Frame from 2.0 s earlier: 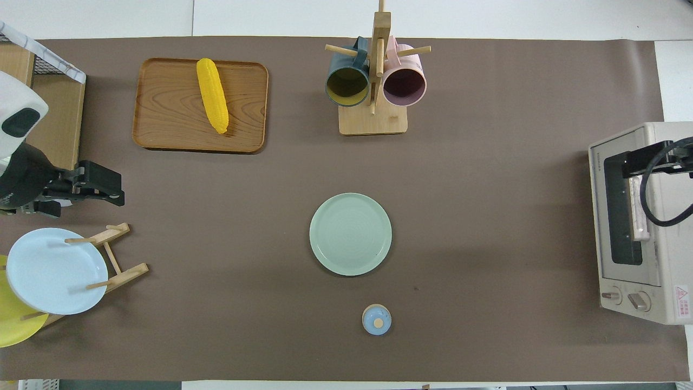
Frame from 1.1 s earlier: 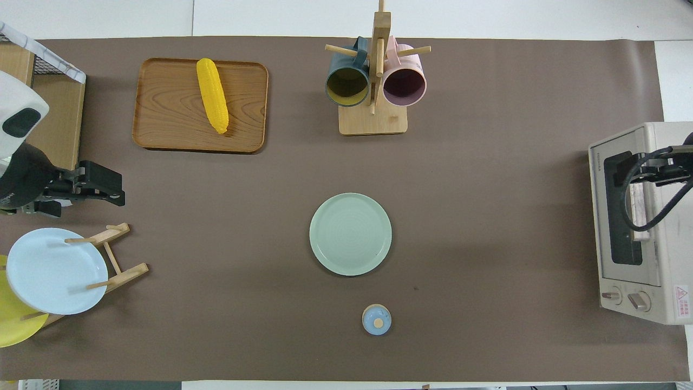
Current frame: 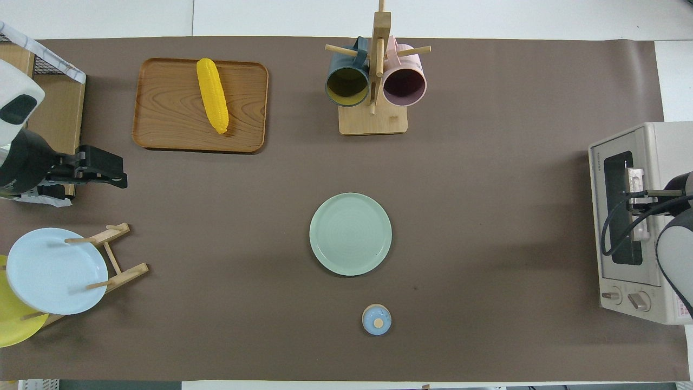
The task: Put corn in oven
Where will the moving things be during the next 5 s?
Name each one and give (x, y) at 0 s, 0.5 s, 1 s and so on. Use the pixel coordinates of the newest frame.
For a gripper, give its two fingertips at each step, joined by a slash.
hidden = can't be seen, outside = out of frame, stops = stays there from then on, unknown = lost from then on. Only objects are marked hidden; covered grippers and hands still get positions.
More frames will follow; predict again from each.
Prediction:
yellow corn cob: (212, 95) (212, 95) (212, 95) (212, 95) (212, 95) (212, 95) (212, 95) (211, 96) (218, 105) (255, 151) (337, 230)
toaster oven door with glass window: (625, 206) (625, 206) (604, 208) (579, 210) (568, 211) (564, 212) stops
robot's left gripper: (117, 178)/(58, 190) (172, 129)/(126, 139) (213, 96)/(175, 105) (221, 88)/(184, 99) (222, 94)/(187, 105) (221, 84)/(187, 96) (223, 85)/(189, 96) (218, 88)/(197, 95) (217, 90)/(197, 98) (263, 141)/(239, 152) (349, 219)/(327, 228)
robot's right gripper: (639, 209)/(639, 209) (644, 211)/(644, 211) (606, 209)/(605, 209) (551, 205)/(550, 205) (533, 205)/(532, 205) (522, 207)/(522, 207) (520, 207)/(520, 207) (510, 210)/(509, 210) (495, 200)/(492, 200) (512, 200)/(480, 198) (516, 200)/(477, 198)

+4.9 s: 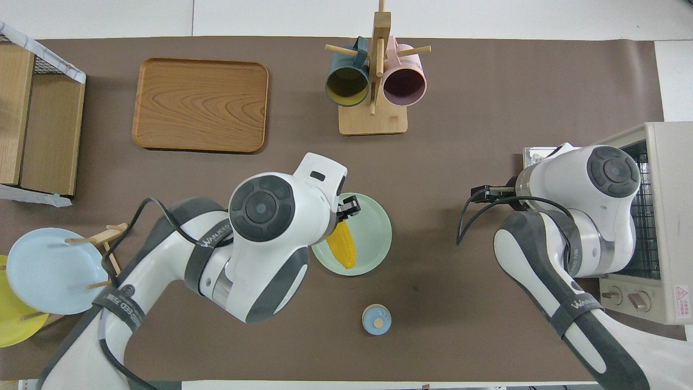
yellow corn cob: (336, 229) (344, 234) (350, 238) (351, 239) (350, 236) (350, 236) (350, 236) (350, 236) (350, 236) (351, 236) (374, 227)
light green plate: (351, 234) (351, 234) (351, 234) (351, 234) (351, 234) (351, 234) (351, 234) (351, 234) (351, 234) (352, 234) (373, 227)
robot's left gripper: (341, 209)/(319, 219) (357, 226)/(336, 231) (361, 228)/(340, 231) (360, 224)/(327, 230) (309, 176)/(270, 190) (226, 138)/(183, 155) (143, 161)/(91, 173) (128, 196)/(71, 207) (131, 191)/(71, 201) (134, 184)/(75, 195) (135, 184)/(77, 194)
robot's right gripper: (516, 200)/(477, 198) (516, 200)/(477, 198) (516, 200)/(477, 198) (516, 200)/(477, 198) (506, 200)/(467, 200) (430, 199)/(386, 197) (337, 198)/(295, 195) (321, 219)/(281, 220) (327, 243)/(296, 244) (321, 244)/(309, 245) (336, 232)/(335, 232)

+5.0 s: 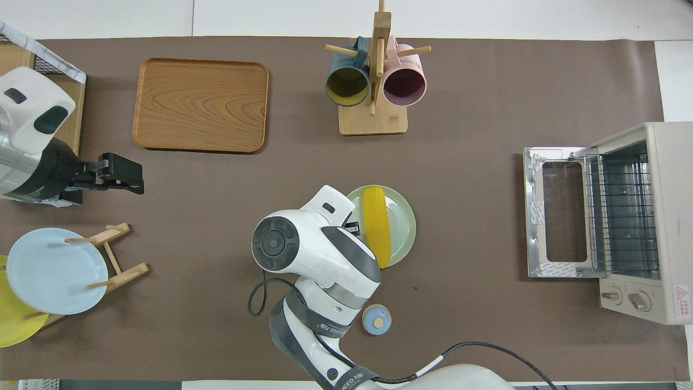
yellow corn cob: (376, 226) (466, 194) (599, 205) hidden hidden hidden hidden (619, 202) (619, 202) (619, 202) (629, 201)
light green plate: (375, 226) (468, 196) (600, 202) hidden hidden hidden hidden (620, 200) stops
robot's right gripper: (338, 230)/(337, 230) (418, 198)/(417, 198) (533, 208)/(531, 209) (566, 206)/(565, 206) (577, 209)/(572, 210) (582, 206)/(569, 209) (546, 190)/(544, 190) (509, 202)/(509, 202) (513, 205)/(513, 205) (520, 207)/(519, 207) (529, 205)/(529, 205)

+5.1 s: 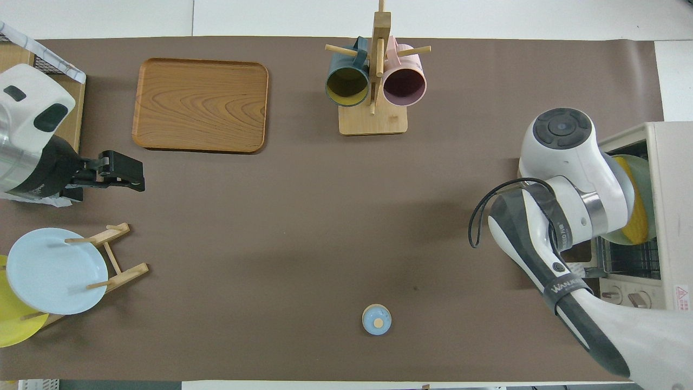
light green plate: (627, 199) hidden (653, 199) stops
toaster oven door with glass window: (568, 211) (602, 208) (625, 206) stops
robot's right gripper: (535, 204)/(534, 204) (599, 200)/(598, 200) (637, 208)/(627, 210) (661, 193)/(609, 202) (655, 183)/(598, 192) (654, 179)/(597, 188) (667, 180)/(609, 187) (668, 180)/(610, 187) (672, 180)/(614, 186) (678, 180)/(619, 186) (689, 181)/(631, 185)

